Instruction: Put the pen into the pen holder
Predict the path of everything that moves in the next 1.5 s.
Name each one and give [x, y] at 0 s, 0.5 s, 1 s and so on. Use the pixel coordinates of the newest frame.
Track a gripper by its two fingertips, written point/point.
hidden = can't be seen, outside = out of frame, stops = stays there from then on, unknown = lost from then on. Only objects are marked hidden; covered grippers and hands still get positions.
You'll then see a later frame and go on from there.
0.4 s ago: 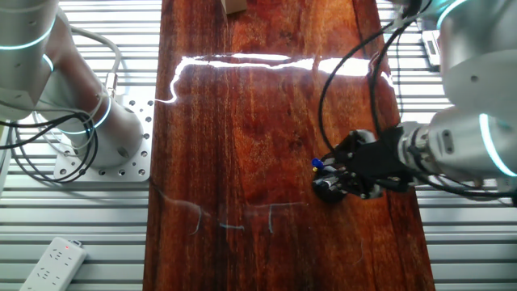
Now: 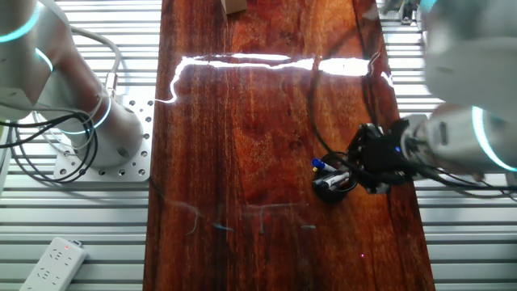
gripper: [345, 162]/[345, 167] [371, 142]/[371, 142] [388, 113]/[388, 113] [387, 94]/[387, 94]

